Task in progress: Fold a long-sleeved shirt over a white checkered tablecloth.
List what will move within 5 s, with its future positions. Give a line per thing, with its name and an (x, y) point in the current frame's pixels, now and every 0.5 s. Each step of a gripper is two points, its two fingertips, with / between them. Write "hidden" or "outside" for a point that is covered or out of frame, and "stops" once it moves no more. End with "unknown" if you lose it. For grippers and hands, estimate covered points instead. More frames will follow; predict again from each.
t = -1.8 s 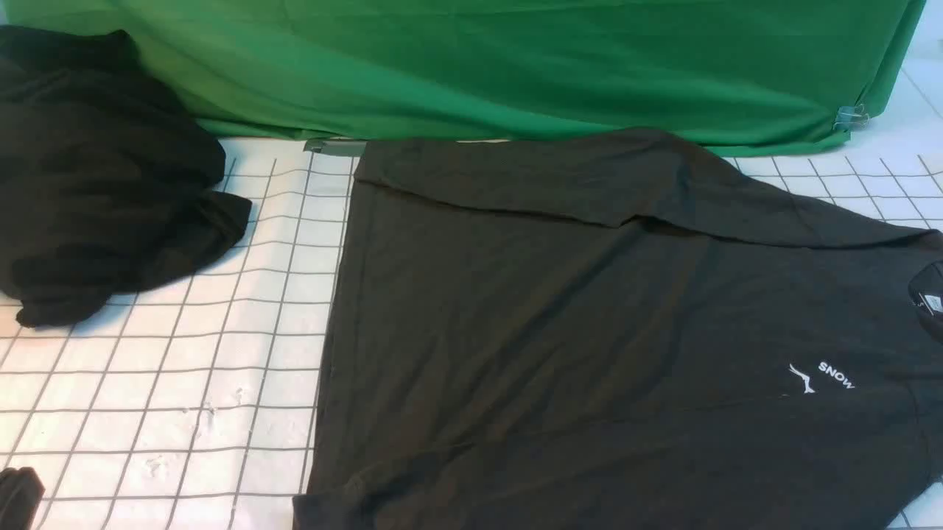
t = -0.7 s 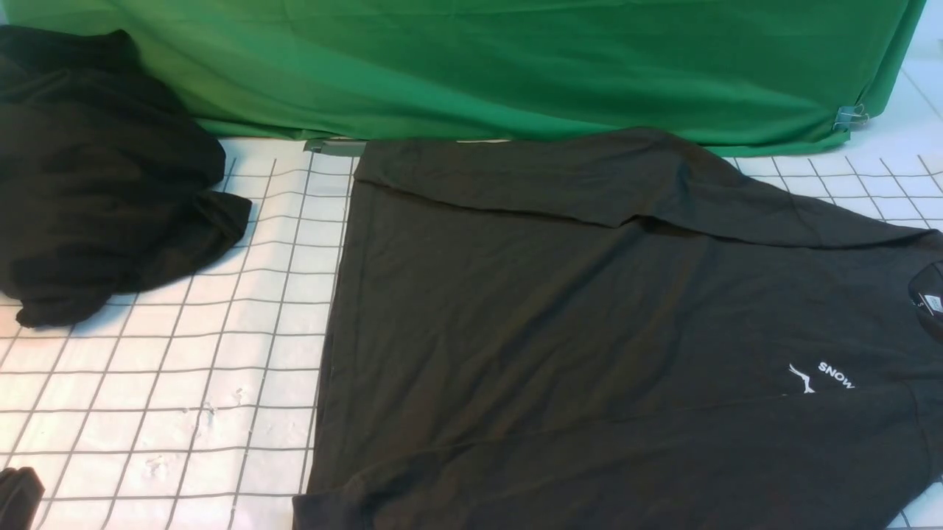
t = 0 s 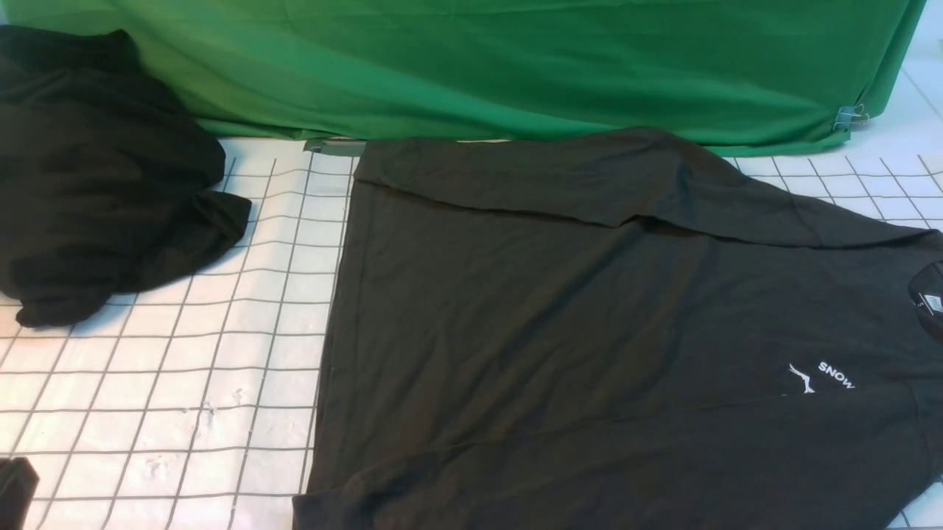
robot's left gripper: (18, 475)/(22, 475) (45, 454)/(46, 452) (52, 448)/(52, 446) (82, 374)/(85, 372) (260, 490)/(265, 489) (286, 499)/(329, 491) (309, 499)/(327, 495) (328, 438)/(330, 438) (367, 229)/(369, 228) (374, 255)/(379, 253) (324, 171)/(357, 148)
robot's right gripper: outside outside outside outside outside outside outside outside (941, 475)/outside (939, 473)/outside (932, 489)/outside

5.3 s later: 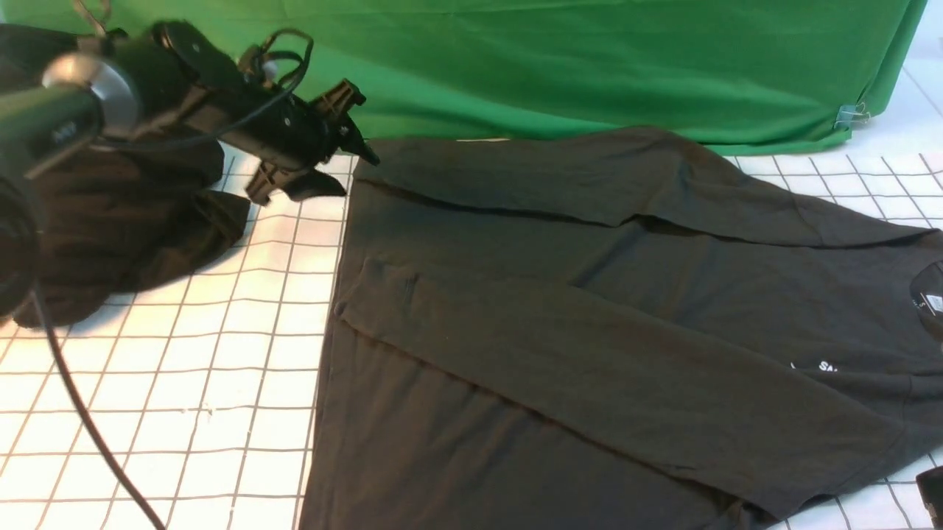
robot's left gripper: (346, 186)/(374, 159) (382, 201)/(399, 169) (364, 173)/(376, 151) (393, 160)/(394, 159) (394, 175)/(395, 174) (367, 367)/(371, 366) (305, 401)/(356, 395) outside outside outside outside
robot's right gripper: (931, 488)/outside (929, 483)/outside (927, 480)/outside (925, 478)/outside (929, 491)/outside (928, 481)/outside (924, 473)/outside (921, 459)/outside (919, 454)/outside stops

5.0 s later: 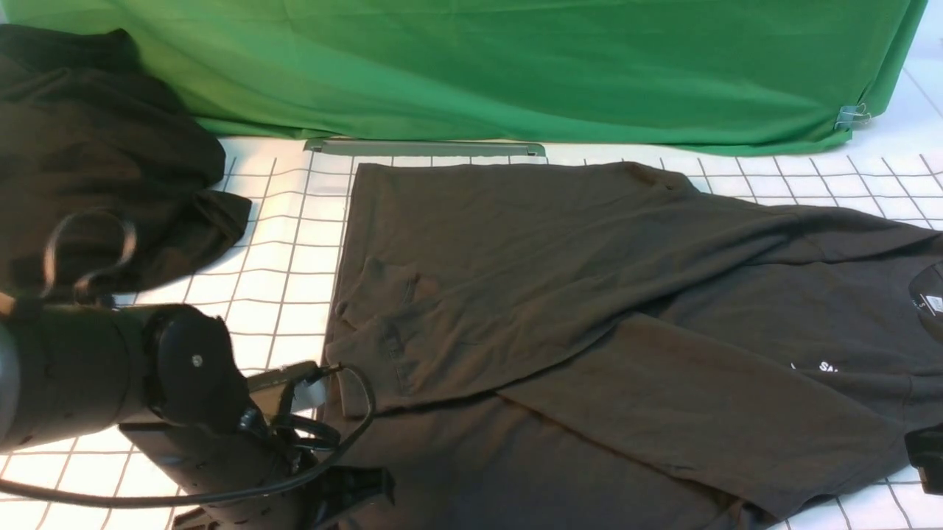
black long-sleeved shirt: (629, 353) (629, 351) (629, 349) (625, 352) (623, 353) (623, 357) (621, 368) (619, 378) (620, 352) (622, 331) (622, 309)
robot's left gripper: outside outside (291, 491)/(294, 490) (271, 506)/(273, 506) (268, 506)/(270, 505) (267, 506)/(270, 505) (262, 516)/(265, 516) outside (279, 391)/(282, 390) (329, 264)/(331, 263) (338, 219)/(340, 218)
robot's right gripper: (918, 447)/outside (817, 505)/(849, 482) (783, 497)/(837, 444) outside/(783, 504) outside/(752, 480) outside/(759, 486) (787, 492)/(789, 488) outside (811, 336)/(814, 334) (771, 269)/(773, 267) (718, 211)/(720, 209)

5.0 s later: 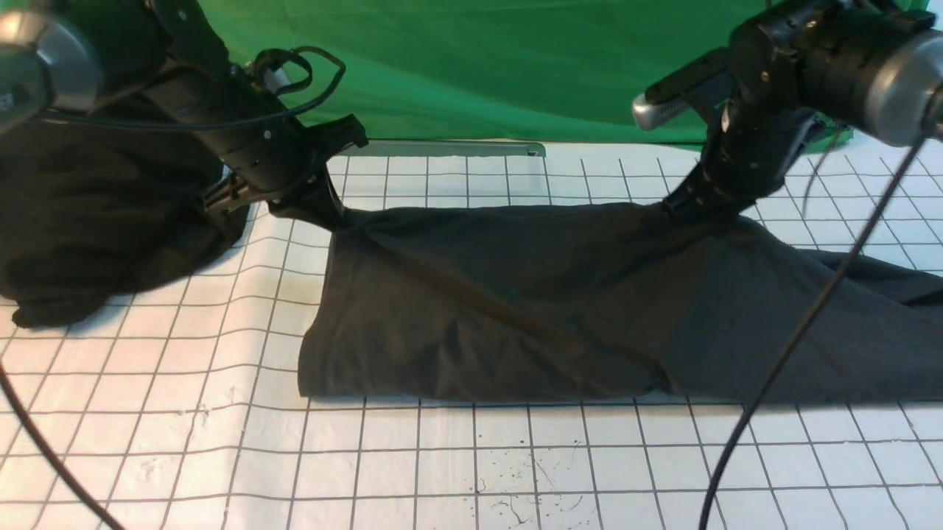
robot's left gripper: (338, 222)/(340, 221) (326, 210)/(327, 209) (302, 196)/(331, 177) (306, 145)/(323, 138) (317, 163)/(317, 163) stops
robot's right gripper: (722, 214)/(725, 213) (674, 207)/(688, 200) (676, 198)/(711, 179) (824, 72)/(832, 68) outside outside outside outside outside outside (942, 325)/outside

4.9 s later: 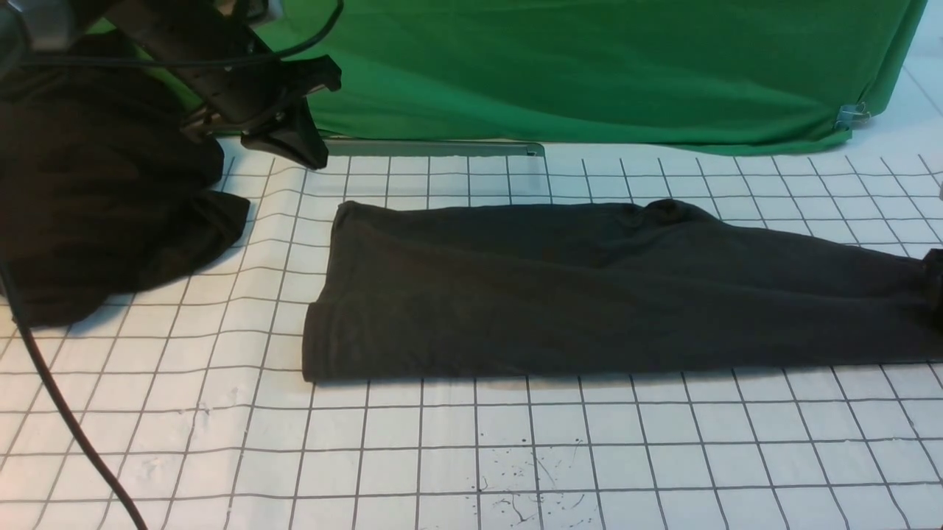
black long-sleeved shirt: (626, 293) (626, 293) (634, 294) (641, 280) (565, 283) (540, 288) stops
robot's left gripper: (321, 159)/(322, 159) (394, 228)/(394, 228) (422, 335)/(423, 335) (297, 160)/(297, 159) (218, 230)/(218, 229) (234, 233)/(235, 232) (266, 252)/(277, 247) (297, 279)/(337, 264) (295, 338)/(343, 330) (328, 365)/(381, 353) (385, 370)/(398, 365)
robot's right gripper: (940, 324)/outside outside outside outside (601, 107)/(605, 107) (348, 263)/(393, 258) (621, 112)/(665, 98) (807, 203)/(807, 203) (772, 325)/(779, 323) (692, 360)/(745, 346) (688, 355)/(696, 352)

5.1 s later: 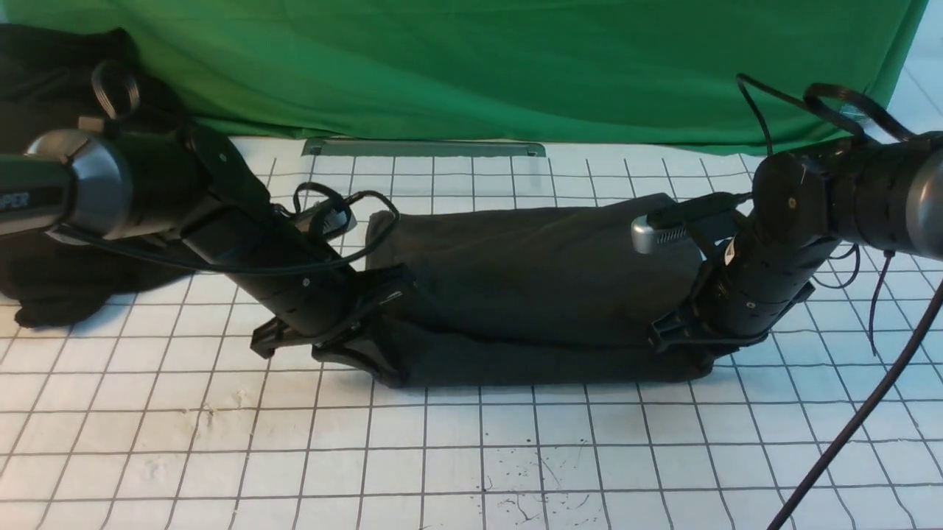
black long-sleeved shirt: (538, 294) (569, 343) (569, 382) (560, 389) stops
robot's left gripper: (391, 367)/(393, 365) (375, 385)/(377, 384) (360, 444)/(366, 443) (323, 378)/(366, 373) (331, 348)/(376, 341) (319, 319)/(362, 313) (336, 307)/(336, 307) (336, 314)/(336, 314) (338, 321)/(338, 321) (340, 332)/(340, 332) (292, 304)/(293, 304)
robot's right gripper: (694, 355)/(697, 355) (760, 380)/(763, 379) (771, 484)/(808, 471) (806, 367)/(826, 359) (741, 460)/(741, 460) (805, 289)/(806, 289) outside outside outside outside outside

